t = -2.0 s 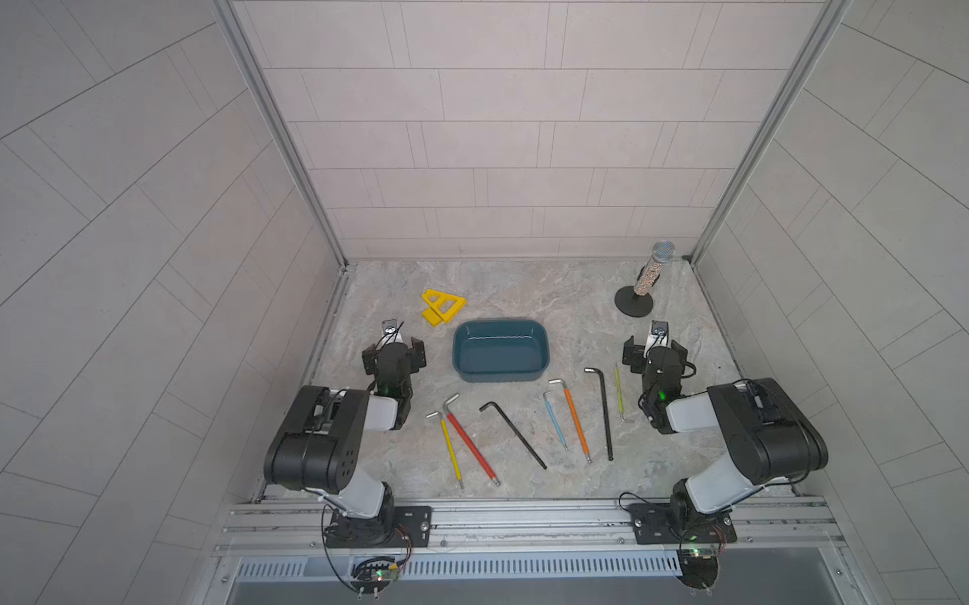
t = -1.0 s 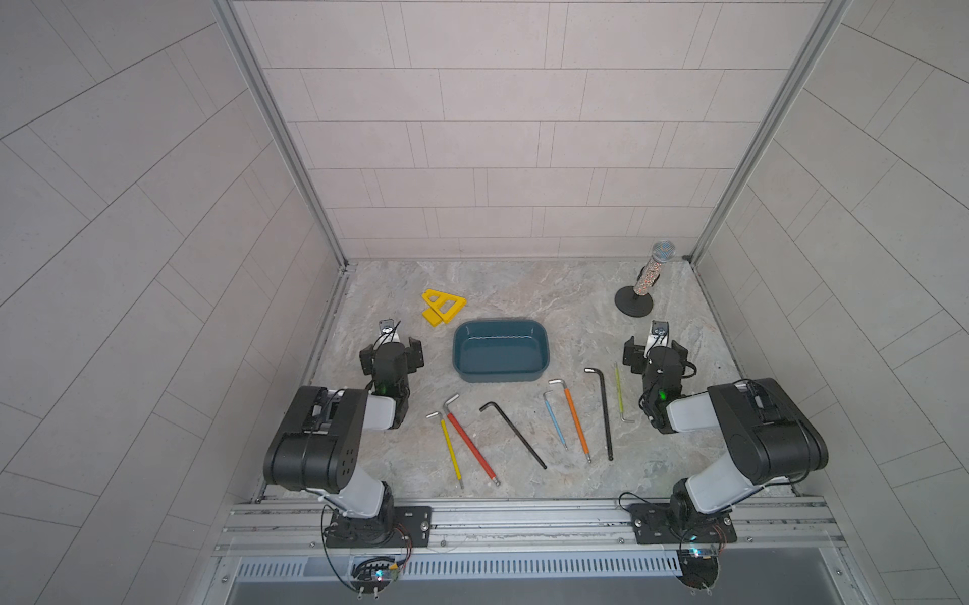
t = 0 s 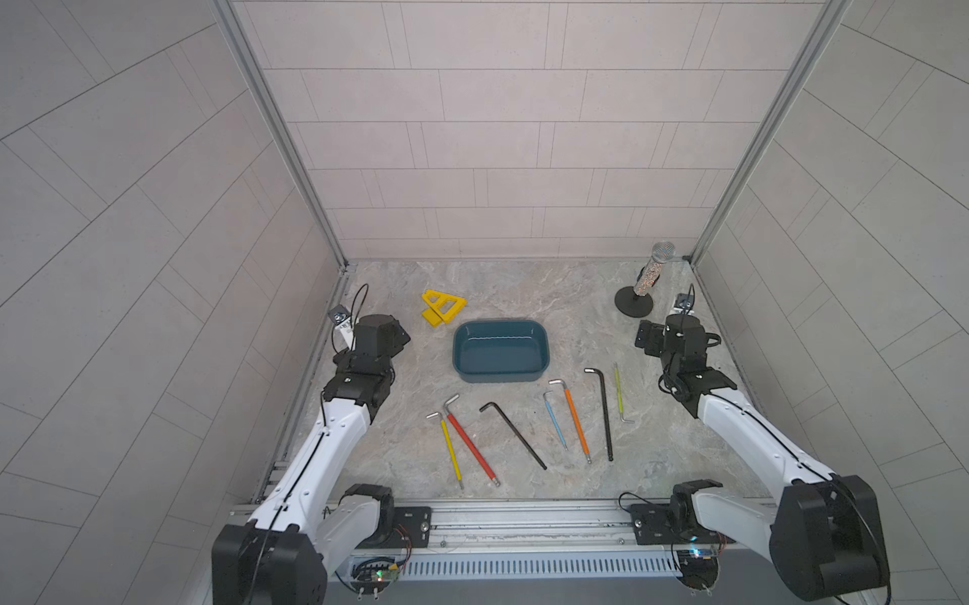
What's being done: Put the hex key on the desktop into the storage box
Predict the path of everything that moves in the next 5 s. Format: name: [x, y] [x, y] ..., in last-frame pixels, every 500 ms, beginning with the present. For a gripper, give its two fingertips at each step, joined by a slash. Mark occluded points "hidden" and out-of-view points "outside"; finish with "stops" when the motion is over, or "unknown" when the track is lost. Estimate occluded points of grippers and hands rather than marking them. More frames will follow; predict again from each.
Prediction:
left gripper: [359, 330]/[394, 316] [375, 330]/[399, 320] [399, 343]/[413, 329] [435, 366]/[429, 345] [450, 378]/[438, 355] stops
right gripper: [642, 321]/[678, 331] [631, 335]/[651, 349] [625, 346]/[631, 365] [607, 359]/[608, 382] [601, 369]/[602, 394] [600, 375]/[602, 401] [586, 384]/[592, 410] [569, 397]/[577, 422] [565, 407]/[572, 427] [574, 418]/[579, 423] [577, 410]/[582, 414]

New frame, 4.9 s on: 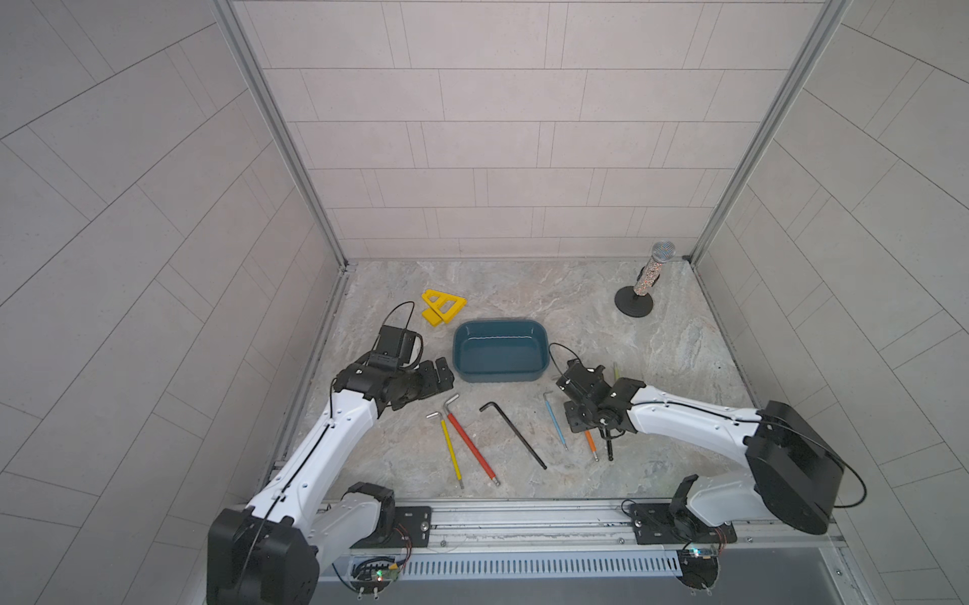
orange hex key: [580, 413] [575, 377] [527, 340] [504, 339] [505, 351] [502, 359] stops
left gripper: [451, 381]/[442, 358] [448, 366]/[437, 344] [418, 346]/[401, 328] [415, 342]/[398, 325] [419, 341]/[402, 325] [423, 339]/[404, 325] [432, 340]/[414, 326] [444, 344]/[427, 328] [453, 346]/[438, 330] stops
right gripper: [577, 416]/[581, 420] [574, 386]/[580, 389] [531, 346]/[536, 349] [507, 341]/[510, 345] [507, 352]/[510, 356] [506, 354]/[516, 363] [528, 342]/[541, 359] [575, 355]/[585, 381] [614, 367]/[620, 397] [612, 374]/[616, 400] [604, 385]/[608, 410]

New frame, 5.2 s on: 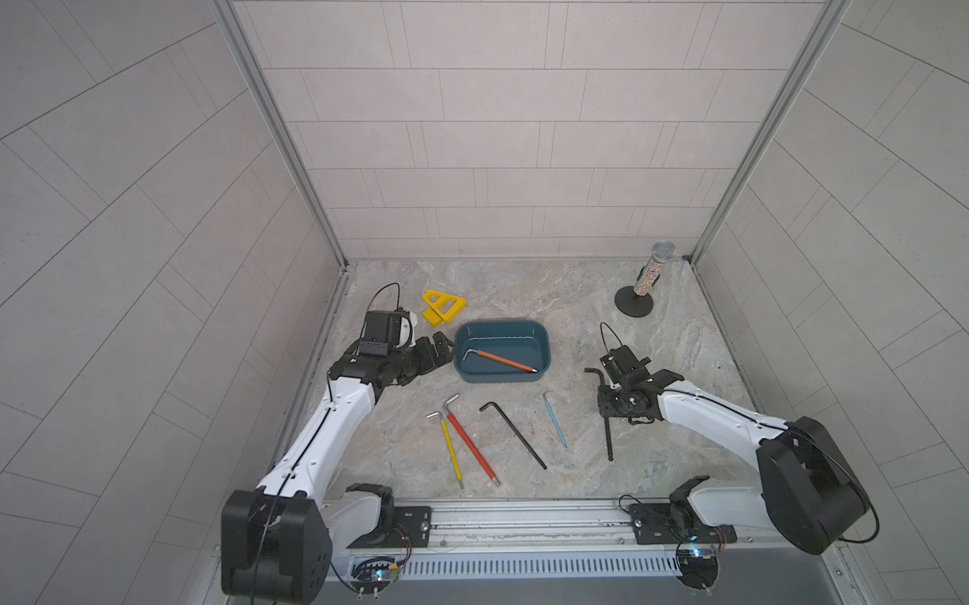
large black hex key: [604, 411] [604, 411] [604, 411] [604, 411] [604, 403] [606, 386] [582, 350] [544, 331] [516, 328] [511, 338] [508, 349]
left gripper: [454, 348]/[441, 331] [454, 348]/[441, 331] [454, 348]/[441, 331] [454, 348]/[441, 331] [454, 348]/[441, 331] [454, 348]/[441, 331] [451, 344]/[434, 329] [441, 336]/[419, 323] [434, 329]/[411, 317] stops
right gripper: [600, 390]/[604, 414] [597, 395]/[604, 415] [598, 401]/[604, 412] [598, 405]/[604, 409] [600, 399]/[606, 402] [603, 384]/[609, 387] [581, 353]/[587, 355] [546, 333]/[552, 334] [519, 328]/[525, 332] [514, 338]/[519, 341] [510, 347]/[515, 352]

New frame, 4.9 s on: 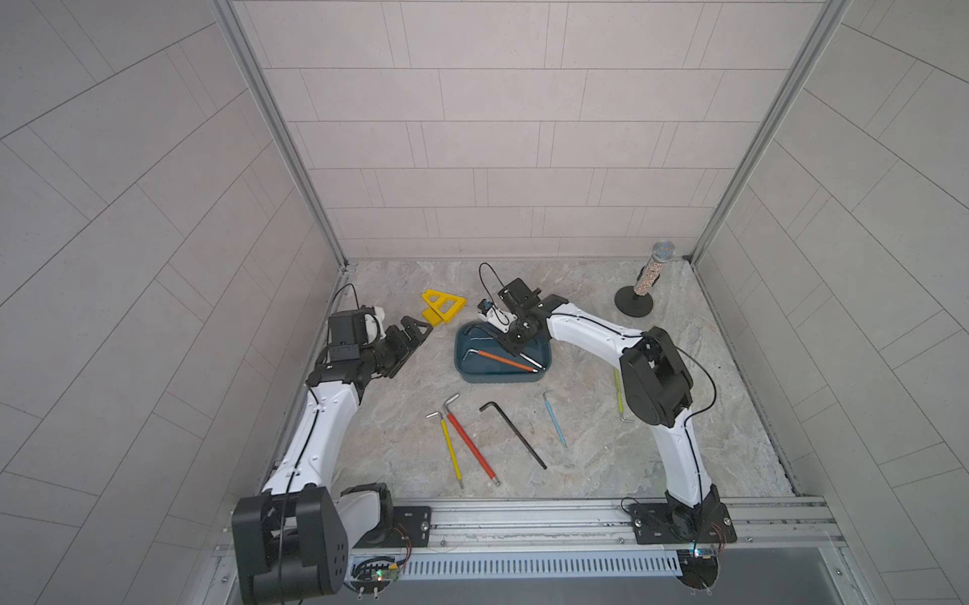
left gripper: [431, 327]/[407, 316] [435, 325]/[409, 316] [436, 327]/[410, 318] [453, 343]/[430, 329] [454, 346]/[435, 332] stops
right gripper: [510, 346]/[515, 349] [510, 349]/[519, 359] [507, 333]/[525, 348] [549, 349]/[564, 373] [594, 358]/[602, 385] [613, 357]/[614, 384] [609, 366]/[609, 391] [612, 379]/[614, 403] [612, 384]/[615, 403] [613, 392]/[619, 396] [613, 392]/[619, 395]

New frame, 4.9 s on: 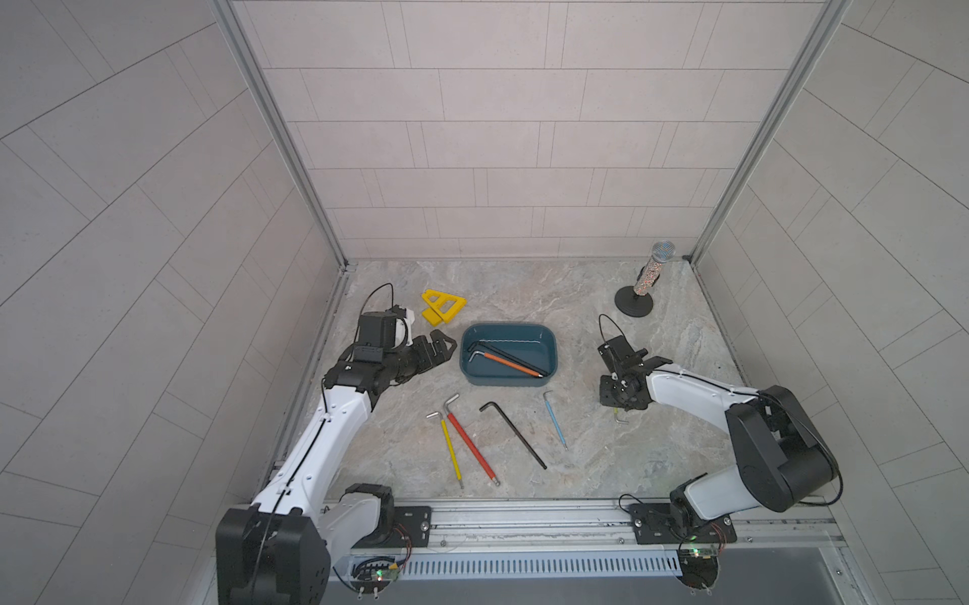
lime green hex key: [618, 390] [610, 372] [586, 334] [527, 330] [504, 346] [507, 360] stops
left gripper: [456, 345]/[438, 331] [461, 344]/[447, 329] [459, 337]/[441, 324] [435, 328]/[415, 318] stops
right gripper: [613, 393]/[619, 396] [607, 381]/[613, 384] [592, 352]/[598, 355] [536, 339]/[542, 342] [513, 352]/[518, 355] [510, 348]/[524, 363] [528, 349]/[543, 369] [544, 383]/[558, 406] [545, 413]/[557, 437] [547, 420]/[556, 434] [550, 427]/[556, 430]

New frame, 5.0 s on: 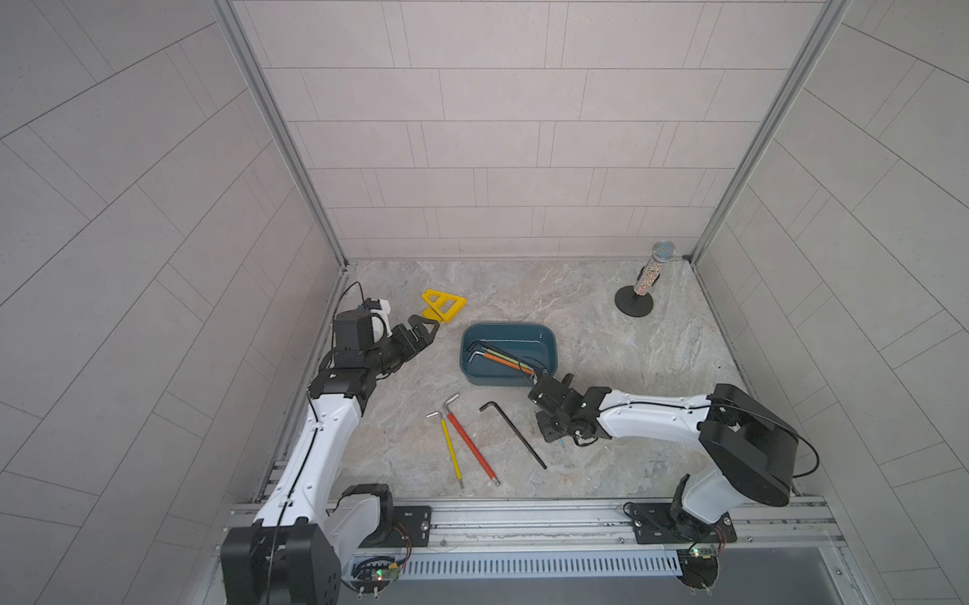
light blue hex key: [553, 419] [555, 414] [559, 399] [528, 355] [512, 358] stops
right gripper: [550, 427]/[556, 430] [555, 422]/[561, 425] [562, 407]/[568, 410] [535, 361]/[541, 365] [516, 360]/[521, 365] [509, 355]/[521, 367] [513, 344]/[528, 360] [532, 354]/[547, 374] [538, 377]/[552, 399] [532, 394]/[547, 415] [527, 402]/[544, 425]

